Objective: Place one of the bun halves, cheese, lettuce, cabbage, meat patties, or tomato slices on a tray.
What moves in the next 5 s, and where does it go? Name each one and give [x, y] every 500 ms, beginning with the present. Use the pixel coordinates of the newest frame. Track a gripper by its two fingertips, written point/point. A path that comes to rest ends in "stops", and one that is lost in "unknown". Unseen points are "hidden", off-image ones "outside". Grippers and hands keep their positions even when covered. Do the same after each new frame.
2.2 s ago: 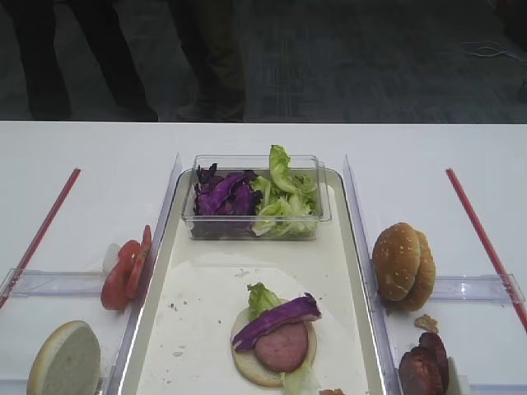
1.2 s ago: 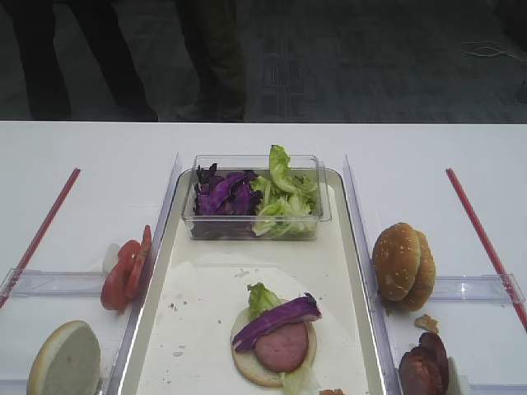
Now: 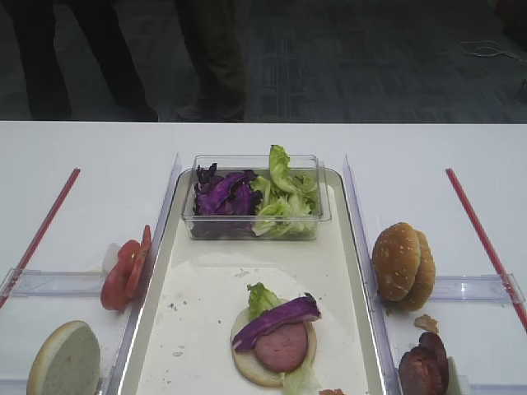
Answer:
robot's right gripper: outside outside outside outside outside outside outside outside outside [509, 231]/outside [495, 225]/outside

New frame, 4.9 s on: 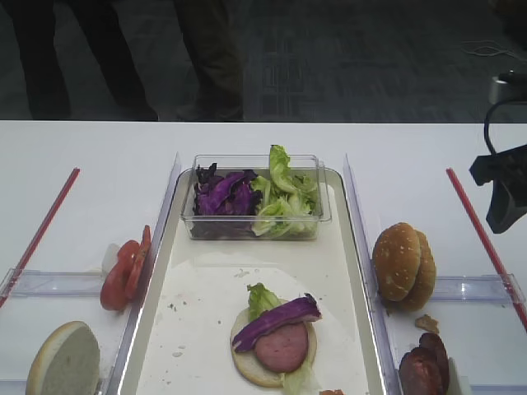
robot's right gripper: [496, 224]/outside [487, 223]/[525, 224] [454, 223]/[490, 225] [402, 226]/[436, 229] [388, 242]/[421, 245] [381, 240]/[414, 244] [377, 250]/[409, 254] [381, 252]/[405, 255] [385, 253]/[401, 255] stops

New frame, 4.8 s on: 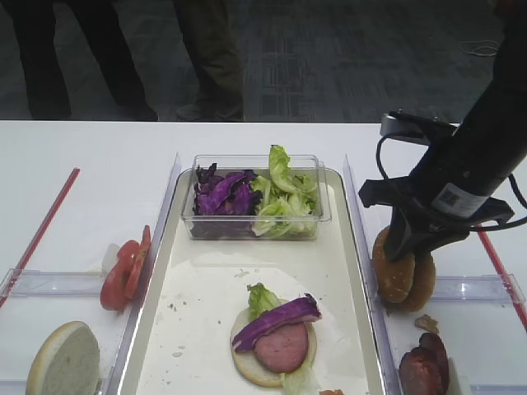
sesame top bun half: [394, 264] [394, 264] [394, 264] [394, 264] [394, 264] [394, 264] [394, 264] [394, 264] [394, 257] [394, 246] [396, 237]
robot's right gripper: [388, 254]/[404, 256] [389, 254]/[404, 256] [389, 254]/[404, 256] [390, 254]/[403, 256] [390, 254]/[403, 256] [390, 254]/[402, 256] [390, 254]/[402, 256] [390, 254]/[402, 256] [390, 246]/[403, 248] [389, 238]/[402, 240] [391, 228]/[404, 229]

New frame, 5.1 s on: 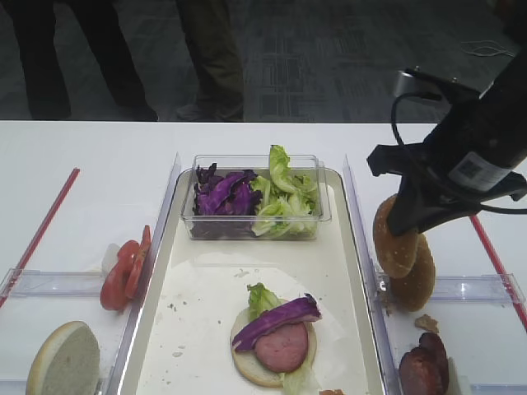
sesame top bun half: [396, 235] [401, 232] [413, 253] [412, 271] [398, 275] [384, 278] [352, 282] [309, 287] [281, 290] [264, 304] [260, 313]
robot's right gripper: [391, 227]/[404, 228] [396, 221]/[409, 223] [412, 240]/[426, 242] [416, 272]/[430, 274] [414, 290]/[428, 292] [392, 278]/[405, 281] [346, 272]/[357, 276] [303, 268]/[311, 274] [292, 272]/[299, 280] [269, 285]/[276, 292] [270, 296]/[277, 303]

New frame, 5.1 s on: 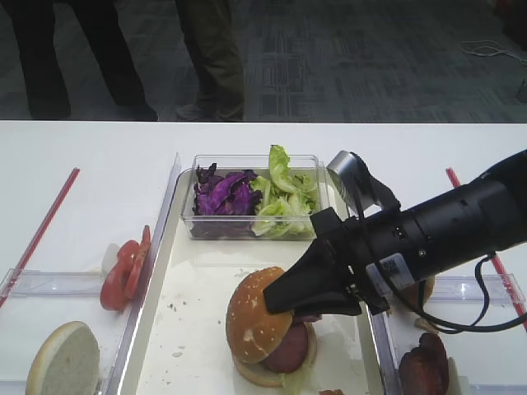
sesame top bun half: [260, 314] [267, 315] [263, 325] [266, 326] [272, 328] [273, 331] stops
robot's right gripper: [270, 298]/[277, 305] [275, 300]/[283, 306] [277, 312]/[284, 318] [276, 308]/[287, 317] [277, 301]/[299, 318] [297, 302]/[322, 317] [307, 295]/[334, 309] [318, 287]/[346, 299] [331, 251]/[361, 259] [364, 201]/[393, 202] [399, 200]/[430, 198]

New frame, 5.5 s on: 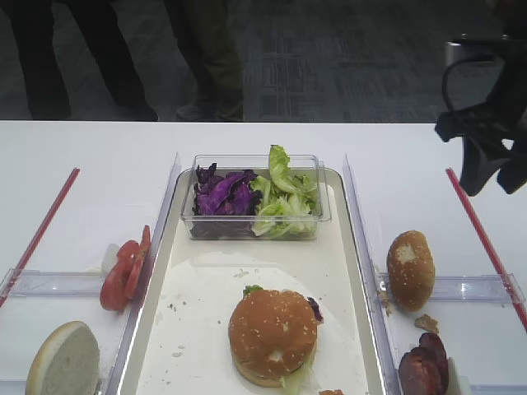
robot's right gripper: [467, 189]/[500, 187] [511, 184]/outside [520, 215]/outside outside outside outside outside outside outside outside outside

